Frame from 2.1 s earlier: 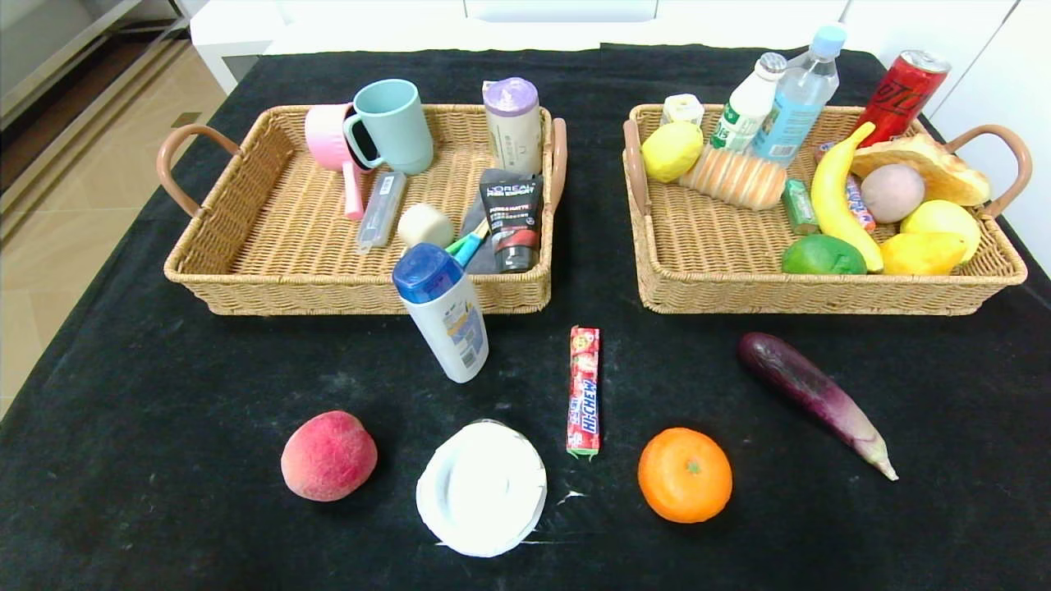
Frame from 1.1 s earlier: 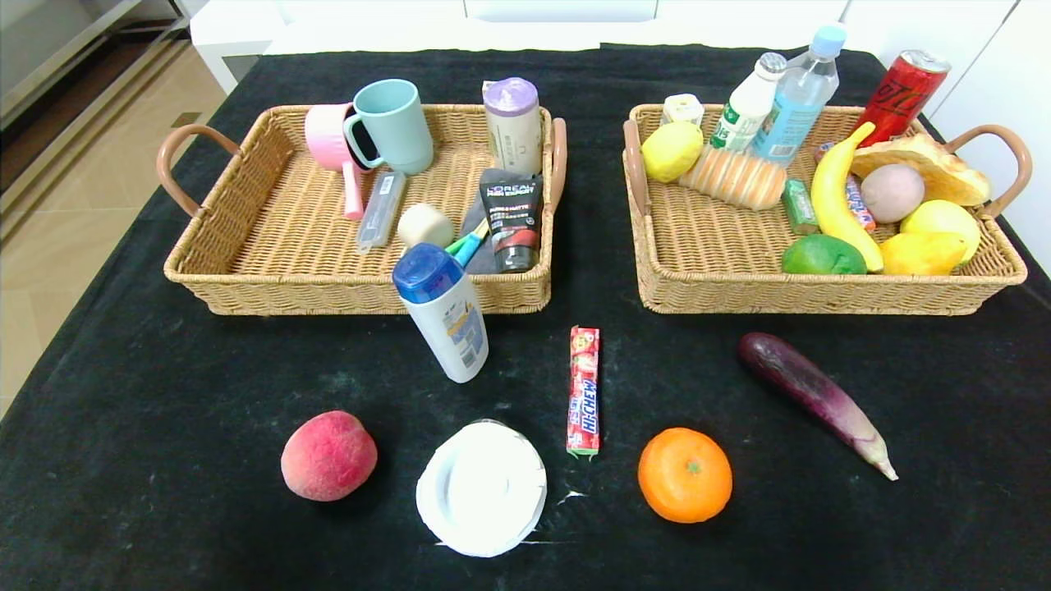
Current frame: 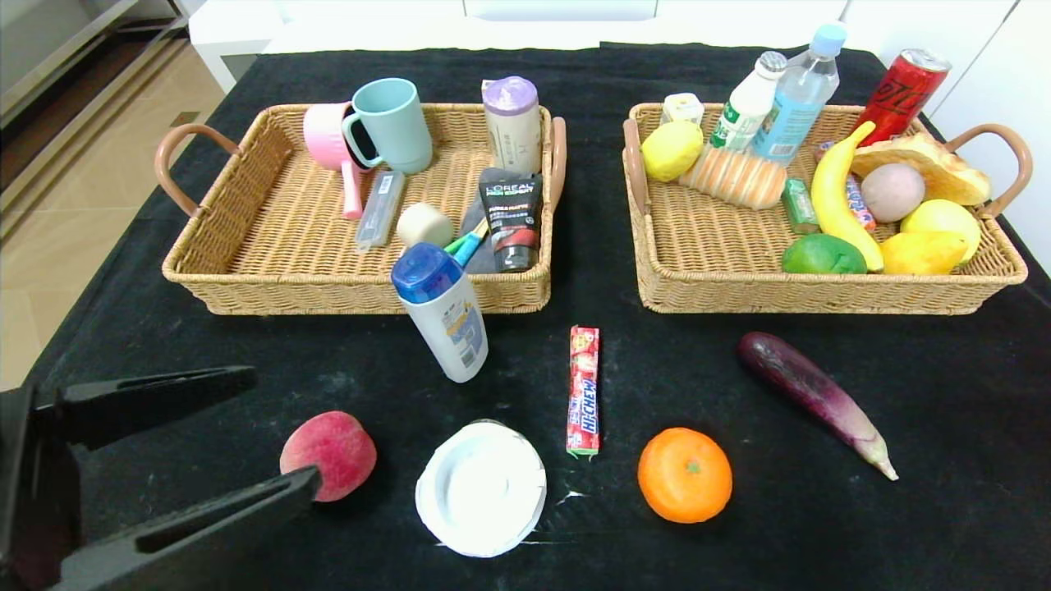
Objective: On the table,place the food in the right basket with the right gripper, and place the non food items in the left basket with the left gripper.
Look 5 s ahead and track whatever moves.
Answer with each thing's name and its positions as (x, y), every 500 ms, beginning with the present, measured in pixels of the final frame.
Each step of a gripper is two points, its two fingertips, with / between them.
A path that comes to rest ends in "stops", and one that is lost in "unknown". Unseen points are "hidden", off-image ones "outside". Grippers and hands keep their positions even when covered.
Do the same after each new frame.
robot's left gripper: (251, 380)/(307, 481) (317, 345)/(382, 429) (330, 349)/(396, 433) (327, 351)/(392, 440) (328, 357)/(391, 453) (330, 361)/(393, 460) (333, 366)/(396, 467) (337, 369)/(399, 474) (338, 372)/(401, 477) stops
robot's right gripper: outside (994, 446)/(1012, 382) (953, 412)/(990, 364) (900, 393)/(983, 357) (853, 391)/(937, 346) (812, 399)/(894, 352) (786, 398)/(864, 354) (767, 395)/(842, 353) (762, 393)/(830, 356) (779, 386)/(812, 368) (778, 387)/(811, 369)

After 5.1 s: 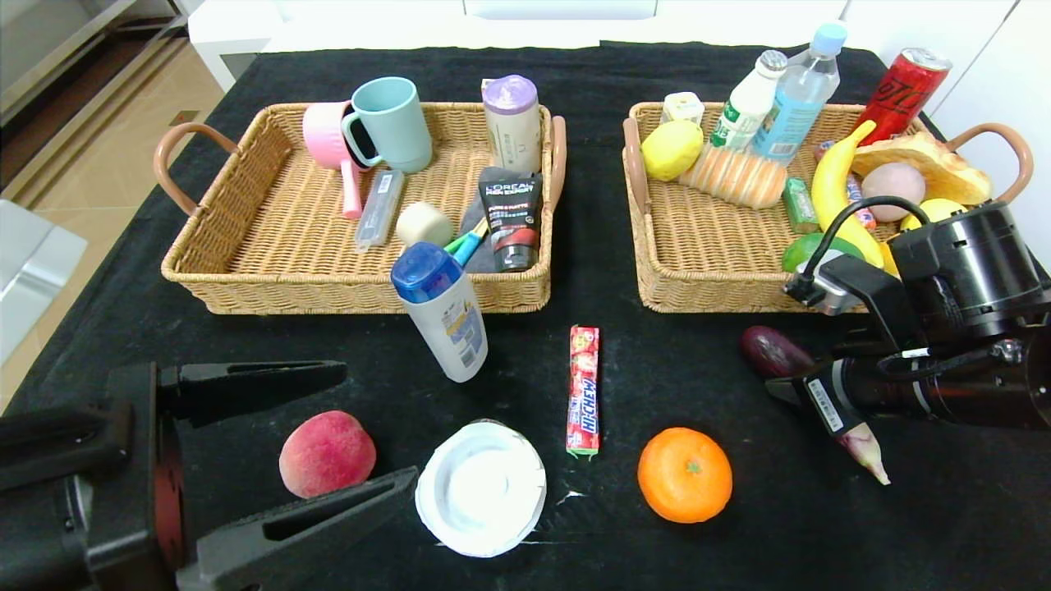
purple eggplant: (815, 394) (831, 390) (874, 368) (863, 251) (834, 173) (797, 171) (774, 181) (750, 190) (734, 206) (717, 222) (703, 236)
robot's right gripper: (778, 387)/(811, 369) (796, 392)/(830, 372) (834, 358)/(872, 337) (852, 232)/(895, 217) (802, 165)/(843, 155) (759, 144)/(798, 136) (739, 147)/(777, 140) (734, 154)/(779, 145) (722, 159)/(790, 146) (725, 191)/(810, 173) (710, 262)/(813, 259)

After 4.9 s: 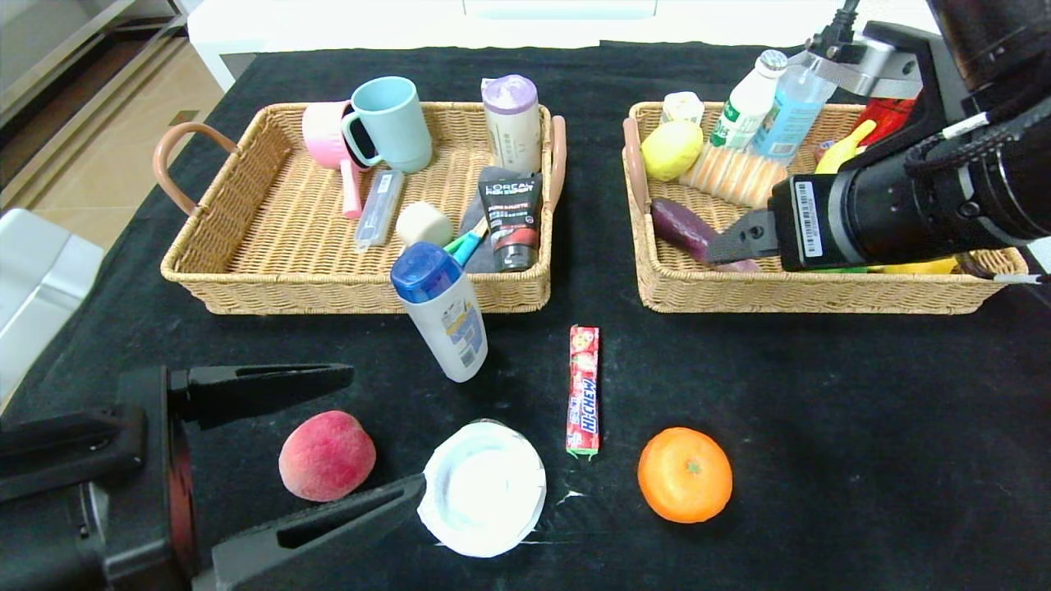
orange: (685, 474) (685, 474) (685, 474) (685, 474) (685, 474) (685, 474) (685, 474) (686, 476) (686, 476) (711, 439) (740, 396)
robot's right gripper: (715, 252)/(816, 247) (683, 356)/(799, 342) (652, 416)/(770, 403) (647, 434)/(763, 426) (638, 452)/(751, 449) (634, 463)/(744, 463) (630, 469)/(738, 470) (644, 469)/(723, 470) (643, 470)/(721, 470) (653, 458)/(732, 453) (687, 408)/(766, 398)

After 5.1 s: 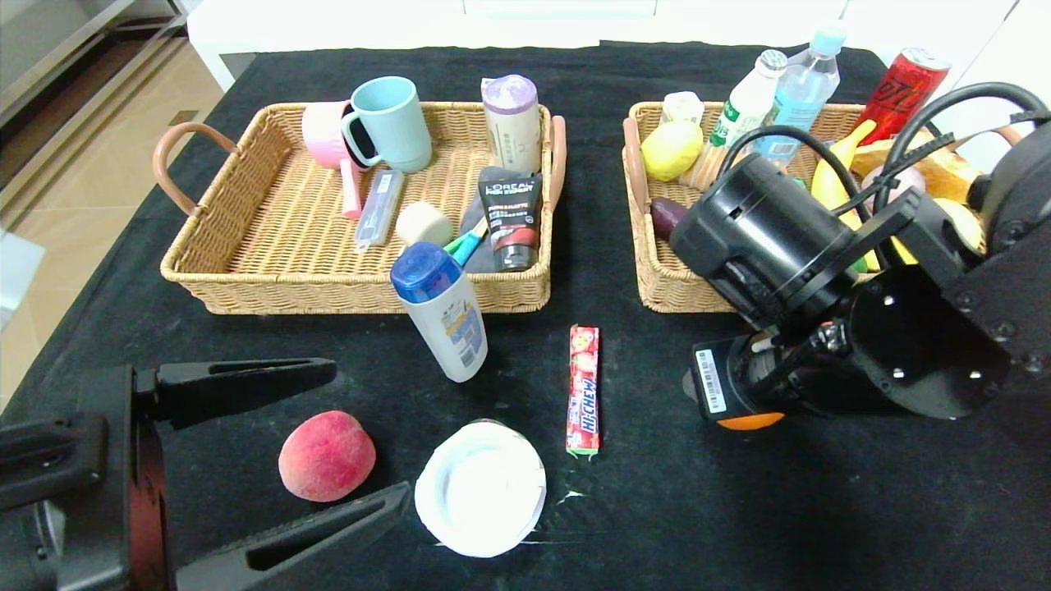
orange: (747, 384) (747, 288) (741, 220) (725, 199) (720, 222) (714, 246) (702, 254) hidden hidden hidden (698, 256)
robot's left gripper: (331, 374)/(395, 499) (335, 377)/(399, 502) (336, 378)/(400, 502) (343, 383)/(407, 506) (345, 384)/(410, 506) (346, 386)/(411, 508) (349, 389)/(414, 512) (347, 387)/(412, 508) (330, 375)/(394, 499) (315, 363)/(380, 486) (290, 352)/(352, 482)
robot's right gripper: (697, 386)/(775, 374) (706, 296)/(781, 283) (702, 212)/(773, 203) (692, 192)/(760, 185) (685, 191)/(751, 185) (673, 195)/(753, 188) (666, 192)/(755, 185) (634, 235)/(734, 229) (582, 289)/(686, 280) (567, 316)/(669, 310) (563, 349)/(660, 340)

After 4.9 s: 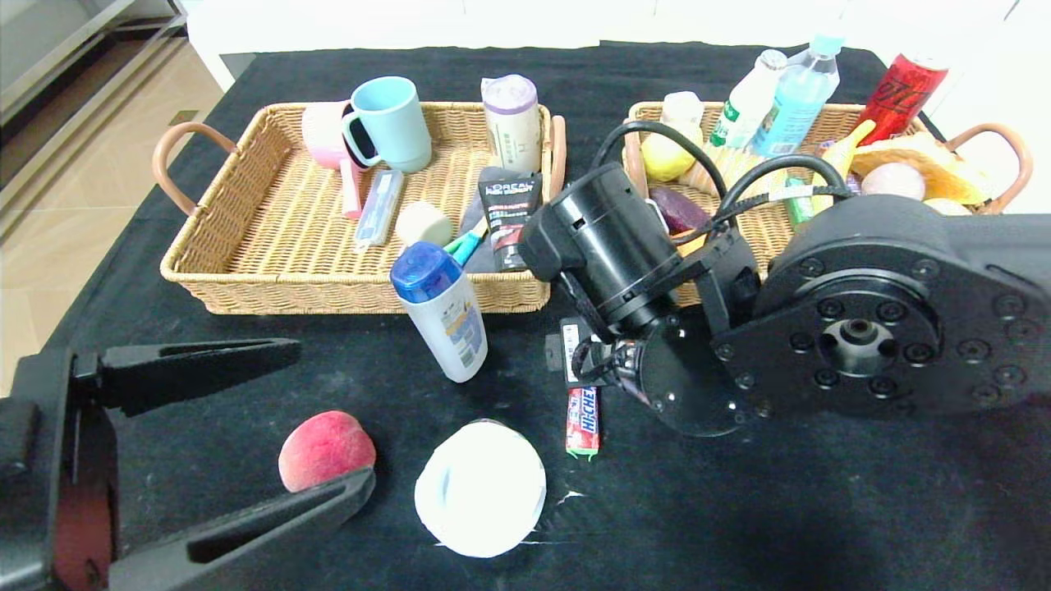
red Hi-Chew candy pack: (583, 391) (583, 391) (583, 391) (583, 391) hidden hidden (596, 384) (631, 365) (704, 305) (776, 236) (789, 212)
robot's left gripper: (298, 355)/(360, 483) (283, 348)/(343, 482) (286, 353)/(346, 492) (288, 353)/(348, 491) (292, 357)/(352, 494) (296, 362)/(356, 500) (292, 357)/(351, 497) (280, 349)/(338, 492) (286, 357)/(345, 500) (296, 364)/(356, 504) (303, 372)/(360, 522)
robot's right gripper: (565, 341)/(663, 333) (555, 369)/(649, 357) (550, 379)/(643, 365) (570, 379)/(619, 371) (587, 378)/(602, 375) (581, 396)/(595, 393) (594, 376)/(609, 374) (624, 354)/(640, 352) (692, 294)/(708, 292) (763, 233)/(780, 231) (791, 160)/(808, 160)

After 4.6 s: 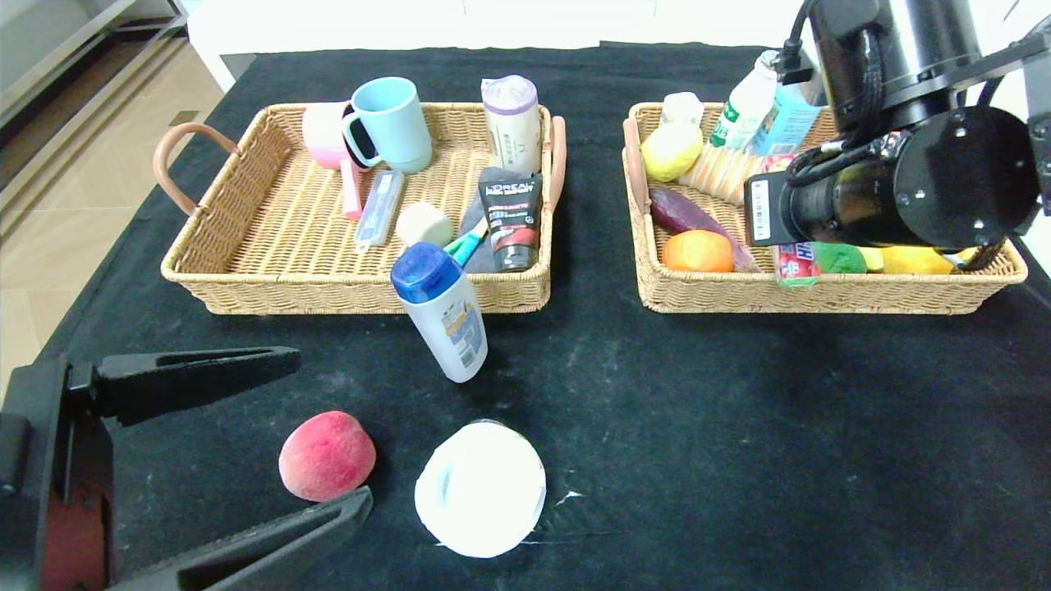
red Hi-Chew candy pack: (790, 222) (788, 210) (787, 199) (776, 215) stops
yellow lemon: (672, 151) (672, 151) (672, 151) (672, 161) (670, 172) stops
robot's left gripper: (296, 364)/(356, 505) (302, 370)/(360, 521) (300, 368)/(358, 519) (297, 367)/(354, 519) (283, 355)/(342, 507) (274, 355)/(339, 500) (274, 349)/(351, 474) (314, 349)/(405, 433) (362, 323)/(460, 373) (384, 325)/(478, 364) (391, 306)/(485, 336)
robot's right gripper: (776, 213)/(793, 212) (790, 165)/(807, 164) (774, 170)/(810, 168) (750, 170)/(827, 167) (710, 215)/(807, 204) (698, 315)/(779, 282) (718, 371)/(780, 310) (722, 388)/(784, 328) (715, 405)/(775, 343) (711, 417)/(771, 347) (711, 428)/(769, 352)

